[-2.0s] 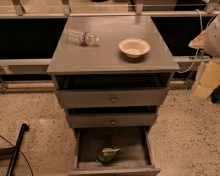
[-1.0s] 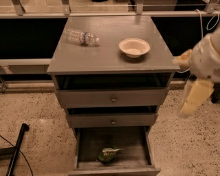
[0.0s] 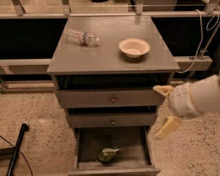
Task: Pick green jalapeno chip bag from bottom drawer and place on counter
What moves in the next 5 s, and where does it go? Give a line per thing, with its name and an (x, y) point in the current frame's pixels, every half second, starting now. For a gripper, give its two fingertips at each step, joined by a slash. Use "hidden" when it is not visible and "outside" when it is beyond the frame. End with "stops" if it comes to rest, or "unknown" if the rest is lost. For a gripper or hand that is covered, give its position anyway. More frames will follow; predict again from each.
robot gripper with yellow fingers: (154, 88)/(156, 138) (140, 102)/(137, 148) (137, 103)/(133, 147) (132, 108)/(127, 149) (126, 123)/(121, 159) (125, 127)/(119, 162) (122, 131)/(118, 164) (121, 137)/(118, 167) (120, 140)/(118, 168) (119, 143)/(116, 160) (117, 147)/(116, 150)

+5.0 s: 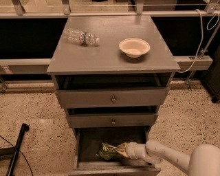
green jalapeno chip bag: (108, 152) (110, 148) (106, 142) (106, 128) (107, 111) (107, 92) (109, 73) (109, 57) (105, 48) (103, 47) (105, 44)
robot gripper with yellow fingers: (117, 147)/(116, 150) (117, 142)/(117, 146) (113, 134)/(114, 139) (113, 117)/(115, 122) (113, 97)/(115, 103) (115, 75)/(117, 81) (118, 53)/(119, 61) (119, 35)/(118, 44) (118, 25)/(113, 34) (116, 24)/(110, 32) (118, 23)/(112, 31)

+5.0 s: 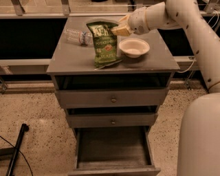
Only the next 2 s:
robot gripper with yellow fingers: (118, 23)/(112, 31) (120, 22)/(115, 30) (121, 21)/(115, 30) (121, 17)/(114, 39) (124, 16)/(118, 47)

